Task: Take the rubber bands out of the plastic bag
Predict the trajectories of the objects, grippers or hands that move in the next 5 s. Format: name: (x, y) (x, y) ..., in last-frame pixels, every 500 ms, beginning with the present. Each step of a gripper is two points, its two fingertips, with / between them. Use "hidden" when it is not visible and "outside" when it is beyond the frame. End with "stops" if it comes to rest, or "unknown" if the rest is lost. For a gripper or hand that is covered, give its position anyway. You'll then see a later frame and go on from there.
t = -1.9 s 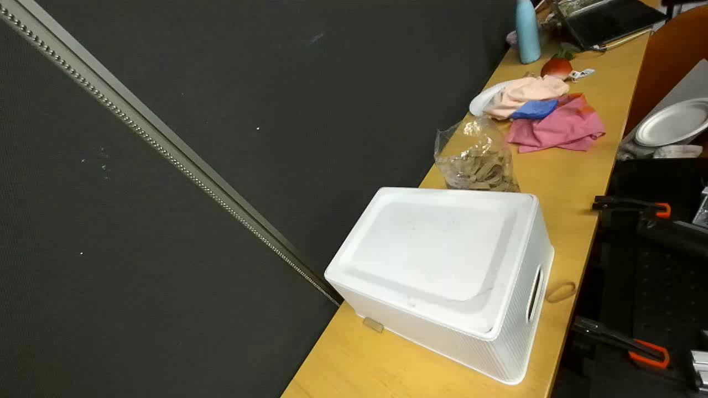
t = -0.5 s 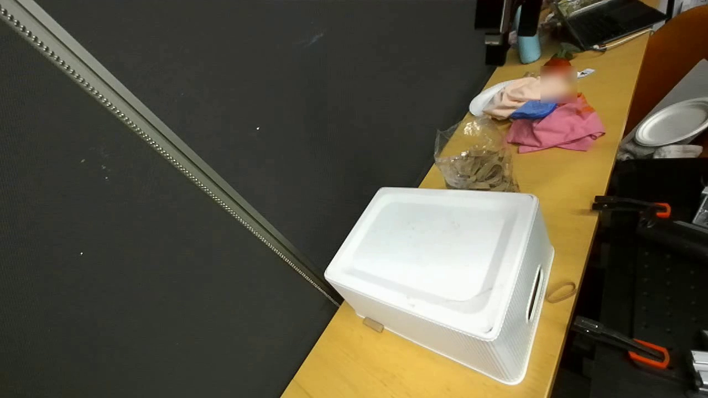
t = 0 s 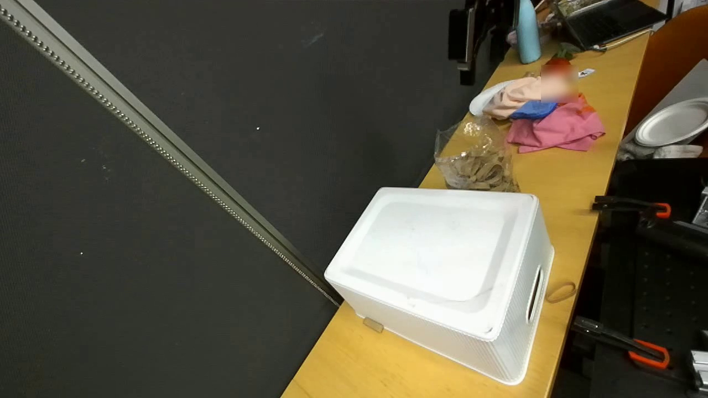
gripper: (498, 60)/(471, 83) (474, 101)/(456, 116) (459, 119)/(456, 122) (462, 135)/(462, 136) (477, 139)/(477, 139) (482, 148)/(482, 148) (461, 154)/(461, 154) (464, 160)/(460, 164) (470, 151)/(455, 168) (485, 159)/(472, 175) (503, 151)/(489, 171)

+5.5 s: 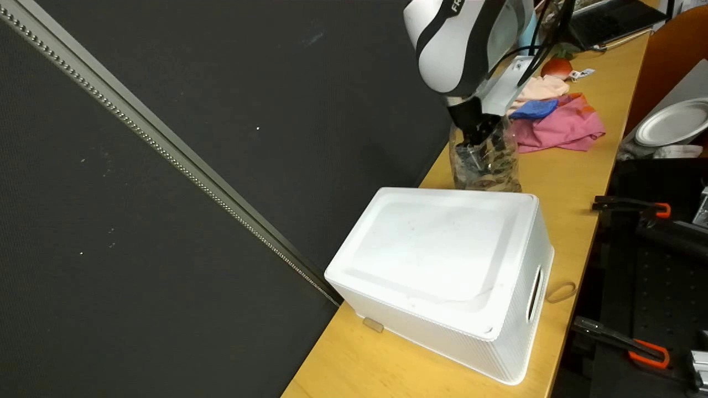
small bunch of tan rubber bands: (489, 175) (490, 176) (491, 178) (483, 158) (466, 115) (444, 105) (407, 131) (390, 173) (391, 204) (391, 222) (390, 235)
gripper: (502, 152)/(488, 174) (508, 161)/(499, 180) (505, 171)/(503, 174) (490, 148)/(488, 151) (468, 110)/(466, 113) (452, 93)/(450, 96) (403, 121)/(401, 125) (393, 173)/(391, 176) (395, 202)/(393, 206) (400, 200)/(393, 217) (398, 174)/(381, 208)

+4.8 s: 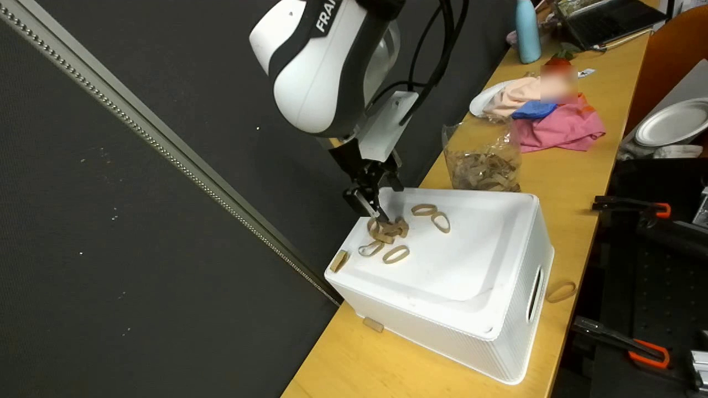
gripper: (399, 190)/(386, 218) (401, 134)/(382, 169) (442, 63)/(418, 97) (475, 62)/(452, 95) (471, 66)/(448, 99) (459, 91)/(437, 122) (460, 119)/(445, 142) (460, 131)/(457, 137) (481, 139)/(481, 139) (500, 147)/(500, 147) (496, 168)/(496, 168)

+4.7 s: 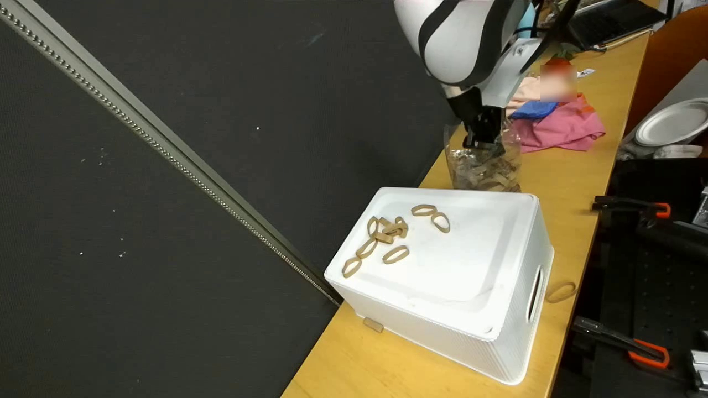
large bunch of tan rubber bands: (482, 175) (482, 175) (481, 175) (479, 176) (480, 181) (483, 185) (483, 184) (480, 179) (473, 159) (467, 146) (454, 138)
clear plastic bag: (482, 157) (482, 159) (480, 161) (478, 163) (478, 168) (479, 171) (480, 170) (481, 166) (478, 161) (477, 158) (473, 157)
gripper: (500, 153)/(500, 153) (491, 171)/(491, 172) (486, 164)/(479, 178) (482, 157)/(470, 182) (480, 169)/(470, 190) (490, 178)/(480, 200) (488, 183)/(486, 188) (486, 171)/(484, 174) (475, 156)/(473, 159) (464, 143)/(463, 146) (454, 136)/(452, 139)

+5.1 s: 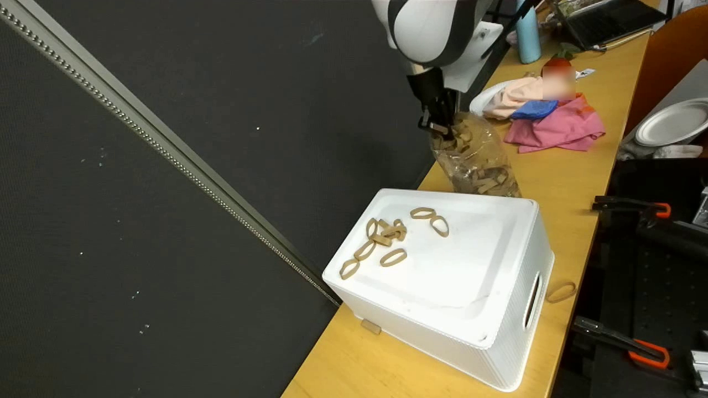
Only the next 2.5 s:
large bunch of tan rubber bands: (452, 137) (425, 131) (394, 136) (373, 174) (382, 204) (395, 224)
gripper: (451, 134)/(450, 137) (425, 129)/(423, 132) (396, 136)/(394, 140) (374, 174)/(373, 178) (384, 200)/(383, 204) (398, 223)/(397, 228)

